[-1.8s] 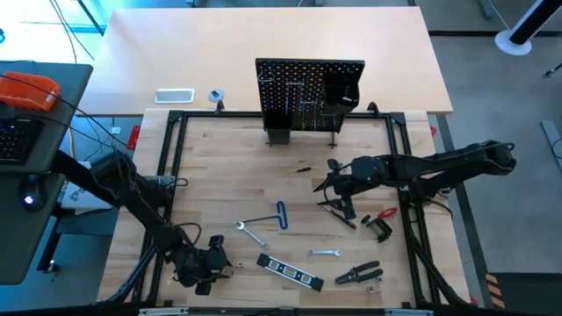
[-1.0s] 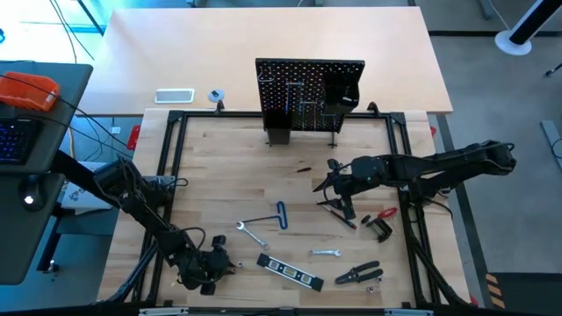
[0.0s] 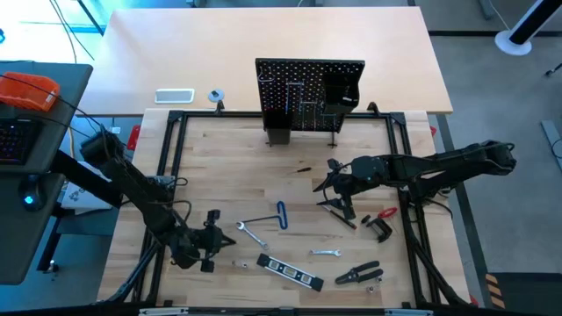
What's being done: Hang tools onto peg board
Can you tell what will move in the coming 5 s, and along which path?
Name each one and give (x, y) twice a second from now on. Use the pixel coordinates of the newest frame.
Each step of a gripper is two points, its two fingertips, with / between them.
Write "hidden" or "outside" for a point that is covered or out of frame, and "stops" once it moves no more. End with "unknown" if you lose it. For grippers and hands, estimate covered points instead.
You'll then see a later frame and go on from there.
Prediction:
small silver nut: (234, 262) (233, 262) (233, 262) (233, 262) hidden (255, 230) (263, 217) (268, 209) (268, 211) (268, 212) hidden
robot's left gripper: (235, 243)/(235, 243) (229, 250)/(228, 255) (234, 256)/(232, 268) (236, 256)/(235, 265) (238, 258)/(237, 261) (248, 242)/(248, 245) (267, 214)/(266, 216) (270, 207)/(269, 210) stops
robot's right gripper: (316, 204)/(313, 192) (313, 207)/(310, 196) (311, 211)/(307, 200) (309, 211)/(306, 200) (309, 213)/(306, 201) (306, 210)/(303, 199) (296, 212)/(294, 201) (279, 212)/(276, 200) (266, 217)/(262, 206) (265, 213)/(263, 208) (265, 211)/(263, 207)

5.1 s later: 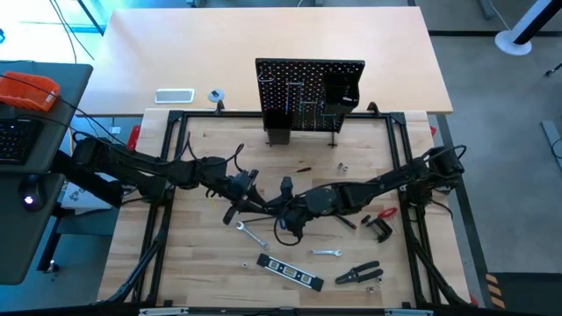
robot's left gripper: (269, 208)/(267, 213) (271, 201)/(267, 210) (261, 179)/(258, 192) (248, 202)/(244, 215) (243, 222)/(239, 235) (240, 234)/(236, 245) (238, 242)/(235, 254) (237, 243)/(234, 255) (240, 254)/(237, 266) (247, 259)/(244, 270) (247, 265)/(246, 268)
robot's right gripper: (264, 210)/(263, 206) (268, 202)/(267, 198) (287, 172)/(288, 168) (331, 109)/(334, 105) (340, 89)/(343, 84) (338, 89)/(342, 84) (338, 91)/(341, 86) (336, 94)/(343, 83) (333, 101)/(338, 90) (334, 107)/(340, 95) (335, 112)/(340, 99)

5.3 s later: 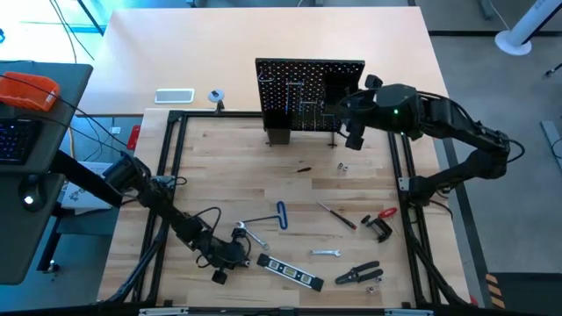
small silver nut: hidden (250, 245) (251, 223) (254, 212) (256, 207) (259, 210) (260, 209) (261, 209) hidden hidden hidden
robot's left gripper: (249, 263)/(248, 265) (252, 245)/(251, 247) (252, 223)/(251, 225) (254, 212)/(253, 215) (256, 207)/(254, 209) (259, 210)/(258, 212) (260, 208)/(258, 210) (260, 208)/(259, 210) (260, 208)/(259, 210) (265, 198)/(259, 207) (265, 193)/(261, 204)
robot's right gripper: (332, 116)/(337, 103) (326, 143)/(327, 129) (308, 185)/(305, 173) (286, 203)/(282, 194) (272, 211)/(267, 202) (262, 211)/(258, 202) (260, 213)/(255, 204) (257, 210)/(253, 202) (257, 206)/(255, 202) (261, 190)/(260, 186) (300, 126)/(302, 121)

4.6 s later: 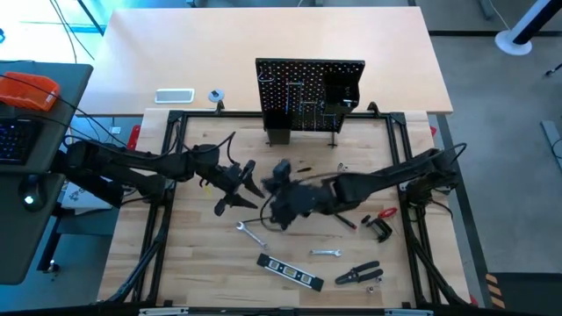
robot's left gripper: (264, 198)/(258, 208) (265, 194)/(261, 205) (271, 207)/(267, 218) (280, 212)/(276, 223) (280, 212)/(276, 222) (280, 211)/(276, 221) (280, 210)/(276, 221) (280, 210)/(276, 221) (280, 208)/(276, 219) stops
robot's right gripper: (264, 183)/(263, 179) (307, 116)/(309, 111) (341, 80)/(344, 76) (340, 85)/(344, 80) (337, 89)/(344, 80) (355, 109)/(360, 98) (368, 149)/(371, 140) (355, 171)/(359, 163) (342, 168)/(347, 164) (337, 168)/(342, 163) (336, 167)/(336, 166)

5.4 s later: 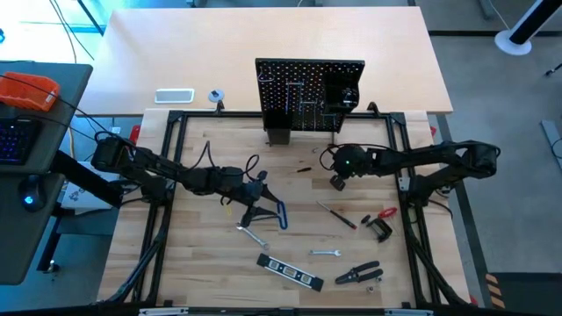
small silver nut: (314, 150) (305, 135) hidden hidden hidden hidden hidden hidden hidden (297, 133) (297, 137)
robot's right gripper: (332, 169)/(333, 168) (335, 171)/(339, 165) (334, 172)/(338, 165) (340, 174)/(345, 167) (339, 173)/(344, 166) (338, 174)/(342, 168) (339, 173)/(340, 171) (334, 176)/(336, 174) (322, 179)/(323, 177) (308, 190)/(308, 187) (300, 194)/(300, 191)

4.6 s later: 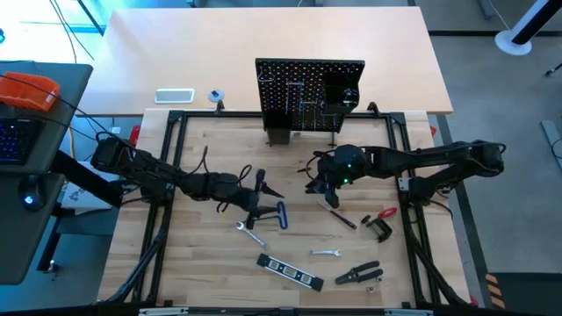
small silver nut: (297, 133) (297, 138) (299, 144) (302, 150) (304, 157) hidden hidden hidden hidden hidden hidden
small silver nut: (306, 189) (299, 193) (295, 198) (295, 202) (295, 203) hidden hidden hidden hidden hidden hidden
robot's left gripper: (284, 198)/(282, 210) (291, 199)/(288, 210) (298, 202)/(294, 214) (296, 199)/(293, 211) (296, 198)/(293, 211) (299, 198)/(296, 211) (301, 198)/(298, 209) (299, 203)/(298, 207) (301, 197)/(297, 208) (301, 197)/(298, 207) (301, 197)/(298, 204)
robot's right gripper: (305, 191)/(305, 189) (298, 195)/(298, 193) (295, 202)/(294, 199) stops

